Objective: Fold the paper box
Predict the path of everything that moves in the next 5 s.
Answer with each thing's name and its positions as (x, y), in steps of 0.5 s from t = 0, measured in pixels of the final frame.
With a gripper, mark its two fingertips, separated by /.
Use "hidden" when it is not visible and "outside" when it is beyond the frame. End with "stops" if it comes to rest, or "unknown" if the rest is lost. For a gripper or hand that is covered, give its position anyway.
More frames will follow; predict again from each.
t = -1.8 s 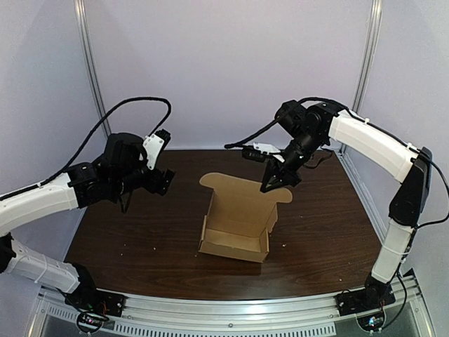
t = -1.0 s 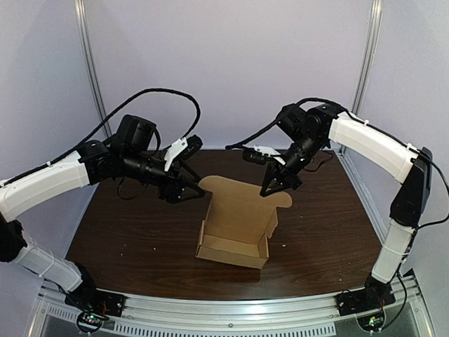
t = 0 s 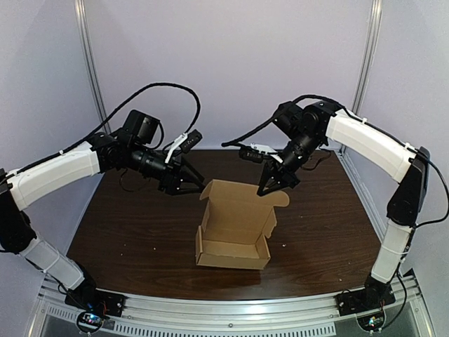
brown cardboard box: (236, 226) (232, 227) (232, 230) (232, 232) (231, 232) (230, 232) (229, 232) (228, 230) (228, 228) (231, 225) (232, 221)
left gripper: (205, 190)/(206, 185) (210, 195)/(210, 190) (212, 196)/(212, 191) (213, 196)/(214, 193) (213, 197)/(214, 194) (213, 198)/(213, 195) (213, 199)/(213, 195) (212, 196)/(213, 192) (212, 193)/(213, 190) stops
right gripper: (260, 196)/(257, 193) (258, 197)/(256, 194) (259, 200)/(256, 197) (260, 201)/(258, 199) (269, 197)/(266, 193) (277, 192)/(275, 188) (284, 188)/(281, 185) (282, 196)/(277, 190) (279, 201)/(273, 194) (276, 188)/(270, 180) (275, 181)/(269, 173)

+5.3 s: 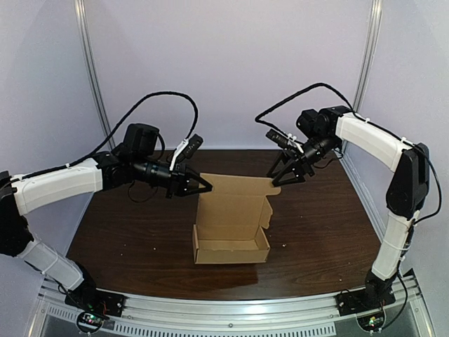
brown cardboard box: (232, 219) (226, 217) (221, 216) (221, 216) (222, 220) (223, 220) (225, 220) (226, 220) stops
left gripper: (212, 190)/(213, 186) (209, 176)/(206, 167) (207, 168)/(203, 155) (214, 184)/(214, 180) (215, 188)/(216, 184) (215, 188)/(216, 184) (216, 187)/(217, 183) (217, 187)/(218, 184) stops
right gripper: (274, 185)/(267, 176) (267, 186)/(263, 181) (262, 187)/(260, 184) (258, 183)/(256, 181) (261, 171)/(258, 164) (264, 183)/(260, 176) (266, 186)/(261, 177) (265, 184)/(258, 176) (260, 185)/(255, 177) (252, 188)/(250, 185) (275, 170)/(273, 167)

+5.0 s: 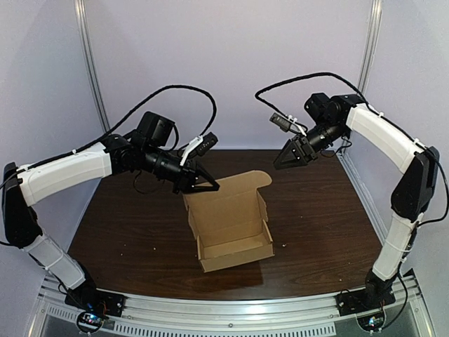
right gripper: (276, 168)/(274, 165) (271, 176)/(269, 173) (270, 174)/(267, 170) (263, 179)/(261, 175) (260, 177)/(258, 174) (263, 174)/(261, 171) (260, 179)/(257, 174) (255, 185)/(253, 179) (252, 188)/(250, 184) (250, 189)/(248, 186) (248, 189)/(246, 186)

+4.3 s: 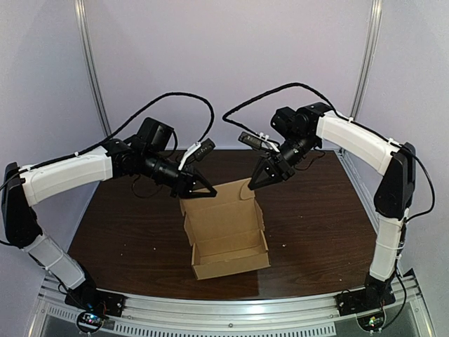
brown cardboard box: (225, 230) (226, 228) (227, 227) (227, 225) (228, 226) (229, 226) (226, 225) (222, 223) (223, 219) (227, 216) (229, 214)
left gripper: (215, 196)/(217, 192) (218, 194)/(219, 191) (220, 193)/(222, 189) (223, 191)/(224, 188) (224, 191)/(225, 188) (224, 192)/(225, 188) (224, 192)/(226, 189) (226, 194)/(227, 191) (220, 185)/(221, 182) (211, 173)/(212, 168) (204, 180)/(205, 176)
right gripper: (250, 190)/(248, 186) (249, 189)/(246, 186) (247, 189)/(245, 186) (246, 188)/(243, 185) (245, 189)/(242, 186) (244, 191)/(242, 188) (258, 184)/(255, 180) (283, 170)/(281, 166) (289, 173)/(287, 166) (287, 184)/(286, 171) (279, 196)/(277, 180)

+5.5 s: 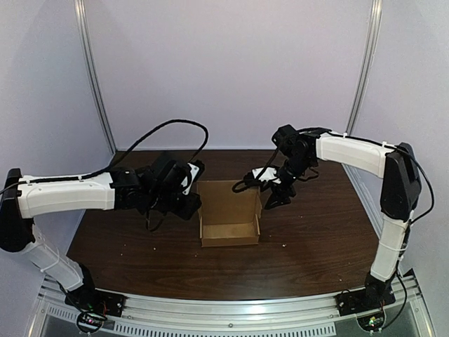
left gripper: (199, 206)/(201, 202) (196, 207)/(198, 203) (193, 207)/(195, 204) (193, 196)/(194, 192) (194, 181)/(196, 177) (192, 195)/(196, 190) (195, 197)/(198, 193) (199, 197)/(203, 193) (199, 190)/(202, 186) (194, 185)/(197, 181) (197, 188)/(201, 185)
right gripper: (265, 209)/(261, 191) (261, 210)/(257, 194) (257, 211)/(254, 198) (254, 212)/(251, 200) (254, 212)/(251, 200) (253, 211)/(251, 199) (253, 211)/(251, 199) (253, 210)/(251, 198) (254, 207)/(252, 196) stops

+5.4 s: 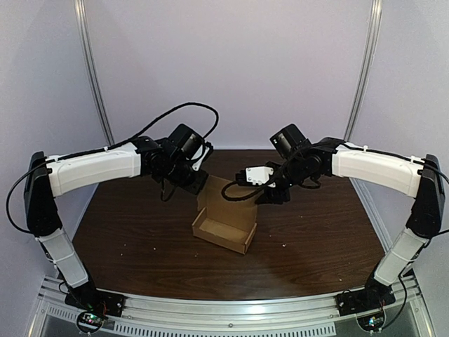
brown cardboard box: (227, 216) (227, 218) (227, 220) (227, 222) (225, 223) (222, 224) (221, 225) (221, 228) (219, 230) stops
left gripper: (201, 191)/(203, 187) (201, 192)/(204, 188) (202, 194)/(205, 189) (199, 199)/(202, 195) (197, 207)/(200, 203) (195, 215)/(198, 210) (195, 220)/(197, 216) (195, 222)/(198, 218) (189, 218)/(191, 214) (182, 207)/(184, 203) (182, 214)/(184, 210)
right gripper: (255, 204)/(253, 192) (255, 210)/(253, 199) (255, 217)/(252, 205) (252, 225)/(249, 212) (251, 225)/(249, 213) (250, 225)/(248, 213) (248, 227)/(246, 215) (245, 231)/(242, 220) (243, 234)/(240, 224) stops

